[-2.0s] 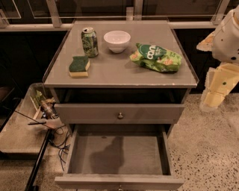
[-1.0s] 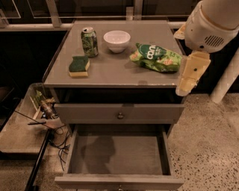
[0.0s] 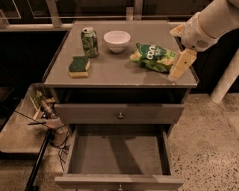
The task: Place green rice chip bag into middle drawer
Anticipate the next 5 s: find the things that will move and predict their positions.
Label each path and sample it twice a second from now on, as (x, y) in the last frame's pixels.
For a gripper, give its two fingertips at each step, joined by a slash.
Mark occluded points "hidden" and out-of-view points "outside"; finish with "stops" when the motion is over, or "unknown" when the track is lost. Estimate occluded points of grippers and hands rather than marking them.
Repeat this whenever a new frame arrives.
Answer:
robot gripper: (171, 79)/(170, 32) (171, 79)/(169, 33) (169, 76)/(169, 33) (166, 74)/(168, 32) (160, 73)/(161, 35) (155, 72)/(156, 39) (153, 71)/(155, 44) (152, 67)/(155, 46) (152, 66)/(155, 46) (152, 64)/(155, 47) (153, 60)/(156, 46)

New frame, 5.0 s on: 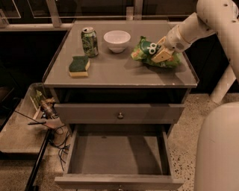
green rice chip bag: (156, 54) (167, 48) (187, 41) (201, 44) (207, 50) (201, 62) (187, 80) (173, 110) (162, 126) (158, 128) (154, 130)
robot gripper: (153, 60)/(156, 46) (163, 54)/(168, 39) (181, 48)/(189, 31) (193, 53)/(204, 32) (198, 60)/(213, 36) (192, 69)/(207, 48) (179, 87)/(191, 68) (167, 115)/(178, 99) (158, 133)/(166, 118) (154, 135)/(162, 120) (151, 136)/(159, 121)

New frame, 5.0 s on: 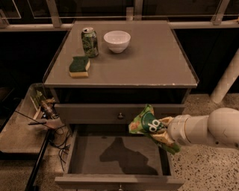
green rice chip bag: (154, 130) (149, 135) (145, 141) (141, 145) (139, 146) (137, 144) (133, 141) (130, 143) (130, 144) (129, 145) (128, 148)
robot gripper: (151, 136)/(159, 121) (146, 140)/(153, 127) (142, 145)/(149, 133) (138, 150)/(145, 138) (136, 151)/(142, 140) (134, 148)/(141, 137) (130, 145)/(136, 134) (127, 146)/(133, 136) (127, 148)/(133, 137) (126, 150)/(133, 137) (126, 155)/(133, 134)

